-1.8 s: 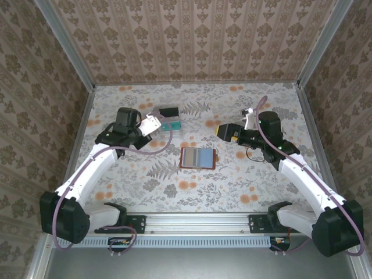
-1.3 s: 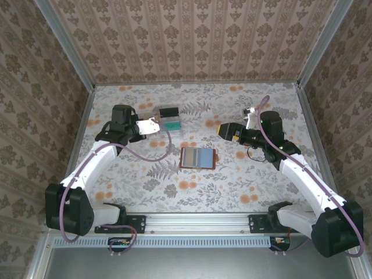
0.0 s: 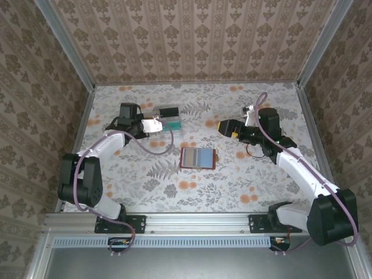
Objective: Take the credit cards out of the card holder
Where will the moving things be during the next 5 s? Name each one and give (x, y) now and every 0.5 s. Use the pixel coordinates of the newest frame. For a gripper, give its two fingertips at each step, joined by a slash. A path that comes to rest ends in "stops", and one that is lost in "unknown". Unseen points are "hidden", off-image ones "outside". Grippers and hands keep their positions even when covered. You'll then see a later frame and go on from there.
robot's left gripper: (147, 124)/(147, 124) (147, 120)/(147, 122) (145, 114)/(147, 119) (137, 100)/(147, 113) (112, 109)/(134, 111) (141, 142)/(151, 140) (172, 152)/(177, 150) (182, 158)/(186, 156) (186, 158)/(190, 157) (187, 156)/(201, 151) (188, 155)/(203, 150)
robot's right gripper: (218, 126)/(229, 131) (218, 126)/(229, 131) (218, 125)/(229, 130) (216, 124)/(228, 129) (202, 140)/(218, 141) (205, 156)/(210, 156) (210, 161)/(214, 161) (210, 160)/(213, 160) (210, 160)/(214, 160) (210, 159)/(214, 160) (215, 153)/(223, 155)

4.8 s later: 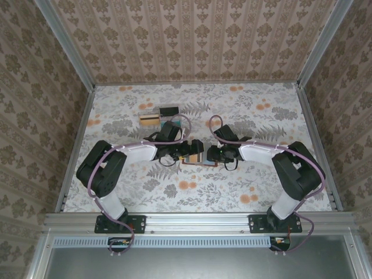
second gold card: (195, 154) (196, 154) (197, 154) (197, 154) (197, 154) (197, 155) (197, 155) (198, 155) (198, 155) (201, 155) (202, 154)
robot's left gripper: (188, 155)/(203, 150) (187, 153)/(198, 149) (189, 156)/(190, 155) stops
robot's right gripper: (210, 157)/(217, 158) (214, 149)/(221, 150) (207, 149)/(211, 150) (204, 153)/(207, 154) (203, 154)/(205, 155) (204, 155)/(204, 155) (206, 154)/(208, 155) (205, 154)/(207, 155) (204, 155)/(205, 156) (208, 155)/(208, 155) (205, 153)/(208, 155)

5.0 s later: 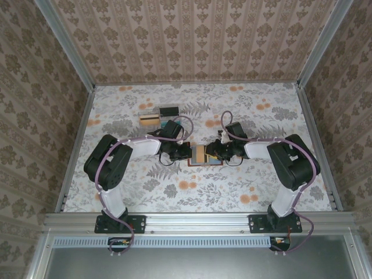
second gold card: (202, 154) (207, 154) (212, 152) (215, 142) (212, 136) (207, 132) hidden hidden hidden hidden (150, 122)
robot's left gripper: (191, 157)/(191, 157) (191, 157)/(191, 157) (190, 157)/(190, 157) (187, 144)/(194, 141) (197, 130)/(201, 127) (199, 130)/(202, 128) (202, 129)/(202, 129) (185, 128)/(185, 128) (158, 129)/(158, 129) (150, 128)/(150, 128) (148, 125)/(148, 125)
robot's right gripper: (205, 153)/(208, 155) (207, 153)/(207, 153) (218, 152)/(218, 153) (221, 143)/(221, 143) (214, 133)/(215, 133) (211, 129)/(211, 129) (209, 130)/(211, 133) (209, 130)/(218, 137) (211, 130)/(222, 135) stops

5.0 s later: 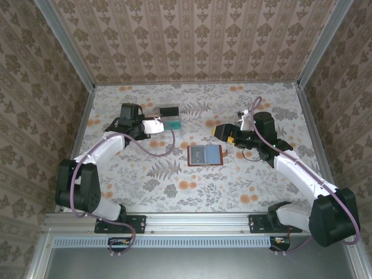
robot's left gripper: (148, 125)/(148, 125) (149, 121)/(149, 121) (149, 122)/(149, 122) (148, 116)/(149, 121) (146, 110)/(148, 116) (145, 111)/(149, 120) (145, 109)/(149, 118) (145, 107)/(149, 118) (131, 98)/(148, 113) (118, 112)/(140, 113) (143, 142)/(156, 138)
robot's right gripper: (213, 132)/(224, 137) (212, 133)/(223, 138) (211, 133)/(223, 139) (211, 134)/(222, 140) (211, 133)/(222, 139) (211, 132)/(222, 138) (211, 132)/(222, 138) (210, 133)/(221, 139) (210, 134)/(225, 138) (211, 137)/(228, 138) (212, 146)/(221, 146)

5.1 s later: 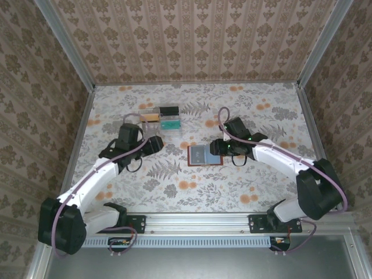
black VIP card: (198, 155) (198, 155) (197, 155) (197, 154) (199, 152) (202, 152) (200, 152) (200, 152) (200, 152) (203, 151) (210, 151)
robot's left gripper: (148, 147)/(160, 142) (171, 157)/(179, 154) (187, 155)/(193, 153) (189, 156)/(195, 154) (193, 154)/(205, 150) (196, 154)/(210, 150) (192, 153)/(201, 151) (192, 156)/(192, 156) stops
robot's right gripper: (212, 149)/(220, 149) (216, 159)/(221, 159) (216, 159)/(219, 159) (216, 159)/(219, 159) (216, 159)/(219, 159) (220, 154)/(228, 156) (214, 149)/(219, 151) (207, 152)/(210, 154) (205, 153)/(207, 154) (210, 153)/(210, 153) (216, 151)/(216, 151)

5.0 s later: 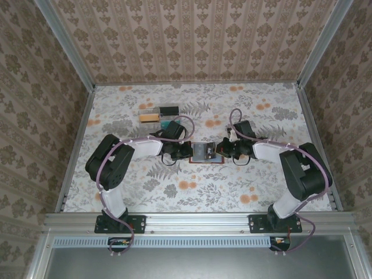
black VIP card: (210, 151) (211, 150) (209, 152) (210, 151) (210, 141) (206, 126) (203, 124) (200, 126) (187, 118) (173, 113) hidden
robot's left gripper: (191, 155)/(191, 155) (190, 151)/(197, 149) (190, 152)/(195, 151) (188, 153)/(194, 151) (180, 137)/(188, 134) (194, 125)/(197, 121) (199, 124)/(201, 122) (200, 123)/(200, 123) (181, 118)/(181, 118) (163, 119)/(163, 119) (164, 119)/(164, 119)
robot's right gripper: (216, 151)/(216, 151) (216, 149)/(216, 149) (213, 152)/(214, 153) (212, 153)/(212, 153) (214, 144)/(214, 144) (209, 126)/(209, 126) (208, 124)/(208, 124) (206, 123)/(211, 127) (212, 126)/(222, 130) (216, 129)/(227, 133) (218, 131)/(229, 134)

